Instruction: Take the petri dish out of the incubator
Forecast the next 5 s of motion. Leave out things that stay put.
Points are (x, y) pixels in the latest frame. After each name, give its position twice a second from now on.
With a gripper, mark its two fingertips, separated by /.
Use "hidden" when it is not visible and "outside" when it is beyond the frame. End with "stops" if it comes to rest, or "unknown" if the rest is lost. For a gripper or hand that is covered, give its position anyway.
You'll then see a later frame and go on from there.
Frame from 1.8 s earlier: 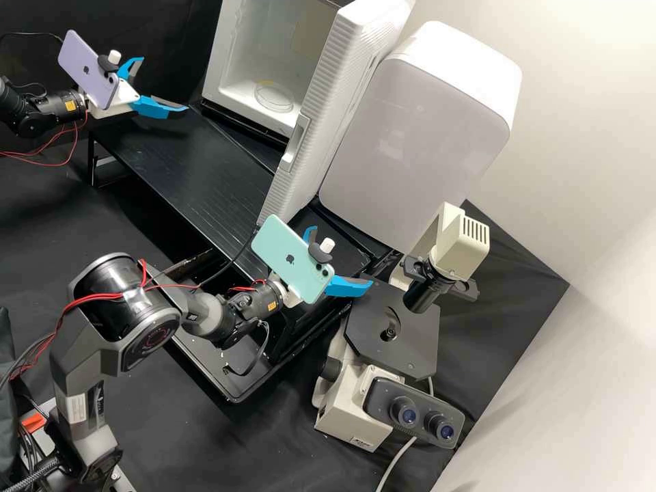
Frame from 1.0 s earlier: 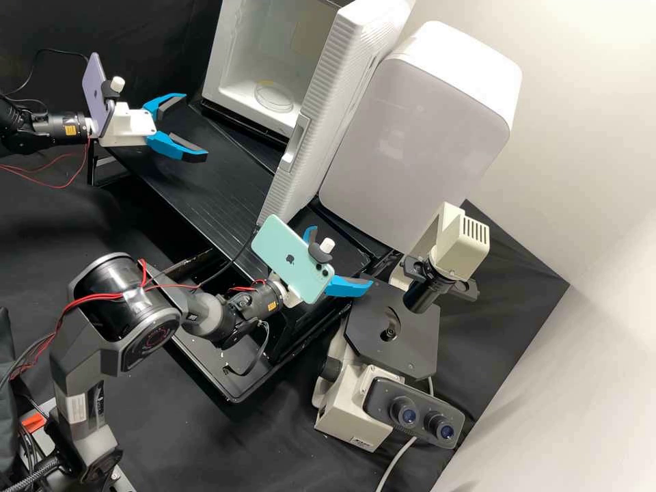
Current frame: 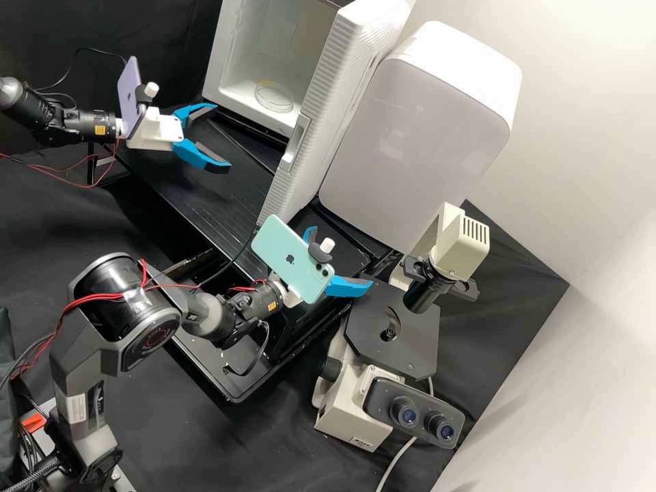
left gripper: (217, 106)/(231, 166) (229, 93)/(251, 149) (237, 80)/(265, 132) (238, 64)/(271, 113) (242, 59)/(278, 104) (245, 67)/(283, 111) (247, 74)/(288, 116) (250, 74)/(290, 116) (252, 71)/(292, 110) (253, 70)/(295, 107) (255, 71)/(297, 108)

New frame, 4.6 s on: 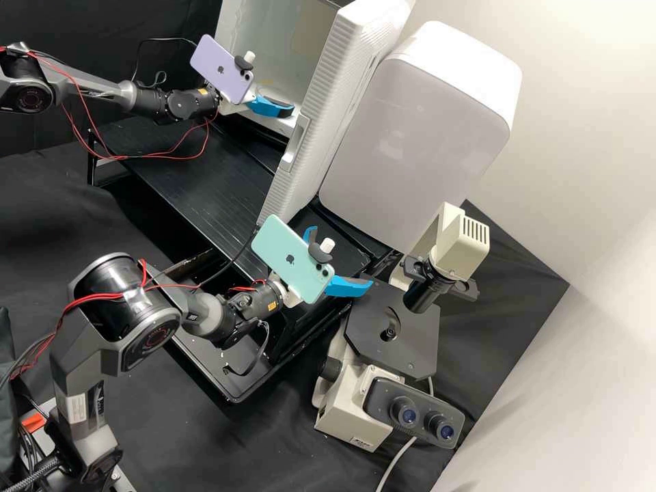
left gripper: (253, 70)/(295, 107) (255, 72)/(297, 108) (257, 72)/(299, 108) (259, 72)/(300, 108) (261, 73)/(301, 110) (261, 74)/(301, 112) (260, 75)/(301, 114) (259, 75)/(301, 114) (259, 75)/(301, 114) (262, 76)/(301, 112) (265, 76)/(301, 110)

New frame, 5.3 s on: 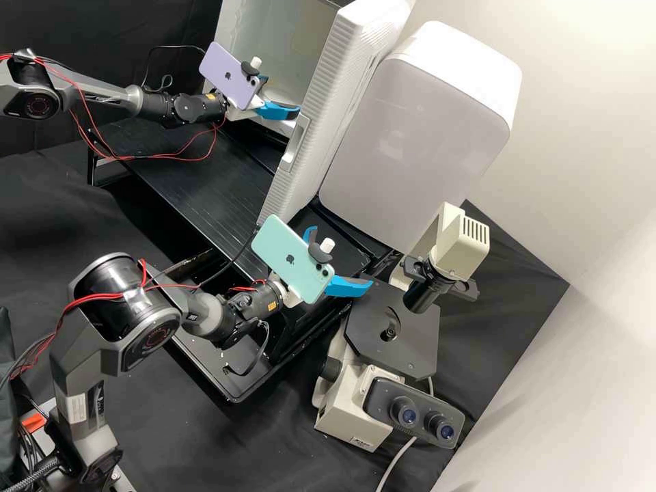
clear petri dish: (276, 97) (277, 97) (274, 96) (277, 91) (277, 91) (270, 96) (251, 106) (220, 133) (201, 159) (197, 167) (198, 169)
left gripper: (268, 77)/(301, 109) (269, 77)/(301, 108) (264, 76)/(297, 107) (268, 71)/(299, 102) (269, 70)/(299, 103) (263, 75)/(290, 111) (245, 83)/(268, 123) (218, 110)/(236, 150) (200, 135)/(215, 176) (196, 144)/(211, 183) (195, 143)/(213, 186)

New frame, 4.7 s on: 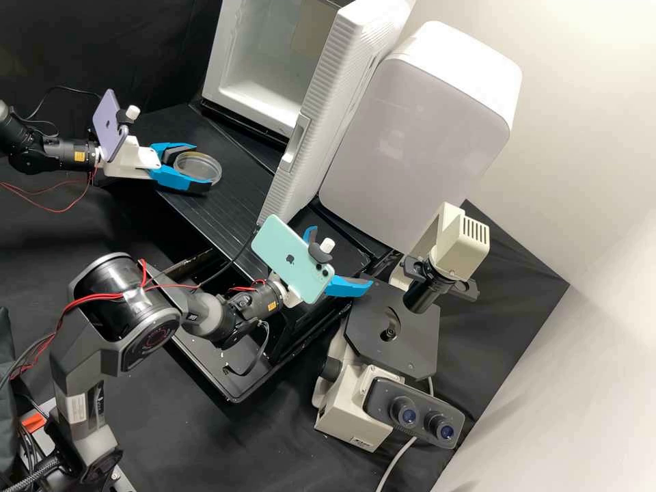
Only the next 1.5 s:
left gripper: (197, 146)/(212, 184) (194, 141)/(213, 186) (192, 135)/(213, 190) (192, 131)/(212, 193)

